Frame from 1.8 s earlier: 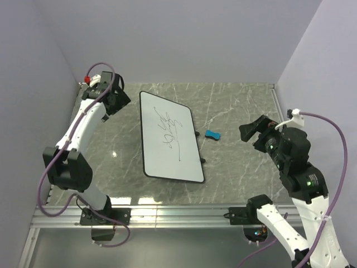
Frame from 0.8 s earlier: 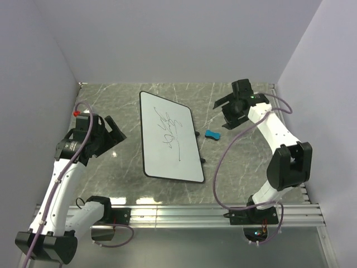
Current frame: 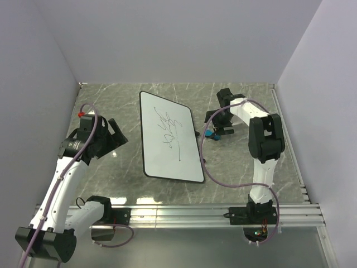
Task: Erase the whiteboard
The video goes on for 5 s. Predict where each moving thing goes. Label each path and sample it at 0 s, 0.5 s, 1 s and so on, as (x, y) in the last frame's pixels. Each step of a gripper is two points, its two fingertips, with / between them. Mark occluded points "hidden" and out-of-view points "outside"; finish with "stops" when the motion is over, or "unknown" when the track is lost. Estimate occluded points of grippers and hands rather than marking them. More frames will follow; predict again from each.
black-framed whiteboard: (170, 139) (170, 139) (170, 139) (170, 139) (170, 139) (174, 136) (179, 133) (181, 133) stops
blue bone-shaped eraser: (213, 135) (213, 135) (218, 136) (219, 129) (219, 123) (208, 120) (188, 111) (179, 92) (186, 105) (187, 112) (188, 112)
robot's left gripper: (110, 150)/(126, 140) (115, 151)/(132, 143) (116, 151)/(133, 144) (117, 139)/(136, 131) (144, 127)/(152, 123) (165, 117)/(165, 117) (169, 115)/(169, 115) (172, 114)/(173, 114) stops
robot's right gripper: (206, 123)/(210, 138) (207, 130)/(210, 144) (213, 134)/(215, 140) (213, 130)/(217, 137) (213, 119)/(217, 125) (203, 120)/(208, 125) (177, 110)/(181, 113) (170, 85)/(173, 90) (181, 106)/(184, 112) (178, 108)/(185, 118) (182, 115)/(192, 124)

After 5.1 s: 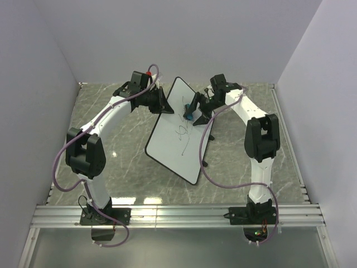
blue bone-shaped eraser: (189, 112) (189, 112) (189, 113) (189, 113) (188, 112) (187, 111) (188, 114) (183, 102) (180, 97) (192, 110) (190, 105)
robot's right gripper: (184, 116)/(193, 125) (187, 103)/(196, 111) (190, 109)/(197, 115) (189, 111)/(195, 115) (187, 111)/(193, 115) (186, 110)/(188, 112) (189, 114)/(191, 115) (184, 102)/(185, 103) (181, 96)/(182, 96) (196, 115)/(196, 115) (192, 102)/(192, 102)

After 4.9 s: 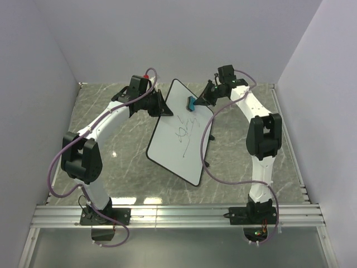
blue bone-shaped eraser: (191, 104) (188, 114) (181, 120) (186, 119) (193, 117) (184, 130) (176, 137) (185, 145) (210, 155) (222, 161) (222, 161)
robot's right gripper: (193, 104)/(193, 104) (191, 114)/(191, 114) (182, 126)/(182, 126) (183, 119)/(183, 119) (196, 116)/(196, 116) (183, 132)/(183, 132) (179, 135)/(179, 135) (186, 142)/(186, 142) (195, 129)/(195, 129) (200, 141)/(217, 143) (217, 154)/(236, 156)

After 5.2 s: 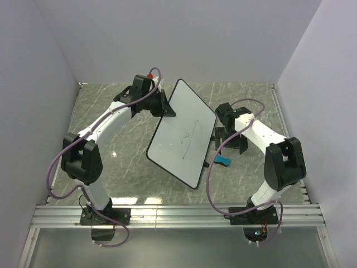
blue bone-shaped eraser: (222, 161) (222, 161) (222, 161) (222, 161) (220, 161) (217, 153) (204, 137) (195, 127) (202, 131) (198, 134) (190, 137)
robot's right gripper: (221, 154)/(240, 153) (216, 165)/(234, 162) (216, 160)/(234, 158) (213, 161)/(230, 161) (216, 160)/(222, 160) (216, 160)/(222, 160) (202, 127)/(207, 128) (189, 121)/(193, 123) (202, 133)/(206, 136) (191, 126)/(196, 128) (188, 136)/(192, 137)

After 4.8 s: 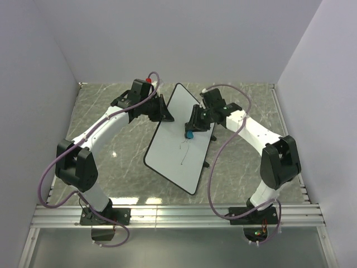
blue bone-shaped eraser: (189, 132) (187, 142) (182, 151) (190, 147) (186, 156) (183, 164) (183, 164) (212, 151) (224, 150) (205, 138) (193, 126)
robot's right gripper: (185, 130)/(190, 131) (189, 142)/(194, 143) (177, 151)/(182, 151) (187, 144)/(192, 144) (182, 153)/(187, 153) (181, 162)/(185, 162) (179, 161)/(184, 161) (209, 147)/(214, 148) (227, 149)/(232, 152) (202, 139)/(206, 142) (188, 120)/(191, 122)

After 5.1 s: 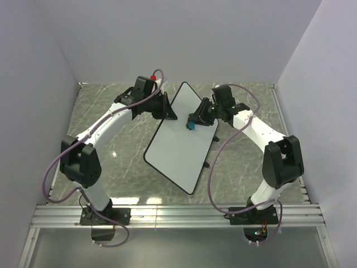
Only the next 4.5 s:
blue bone-shaped eraser: (191, 123) (238, 152) (242, 157) stops
robot's left gripper: (176, 119)/(177, 119) (178, 118)/(179, 118) (170, 124)/(176, 124) (169, 126)/(179, 126) (163, 124)/(175, 124) (155, 118)/(168, 117) (122, 108)/(135, 104) (123, 115)/(136, 111) (124, 119)/(144, 115) (112, 124)/(132, 119)
robot's right gripper: (189, 120)/(193, 122) (237, 149)/(241, 152) (231, 149)/(246, 159) (230, 149)/(246, 159) (230, 149)/(246, 158) (229, 149)/(245, 158) (216, 119)/(233, 126) (217, 117)/(232, 120) (219, 131)/(233, 135) (218, 138)/(230, 140)

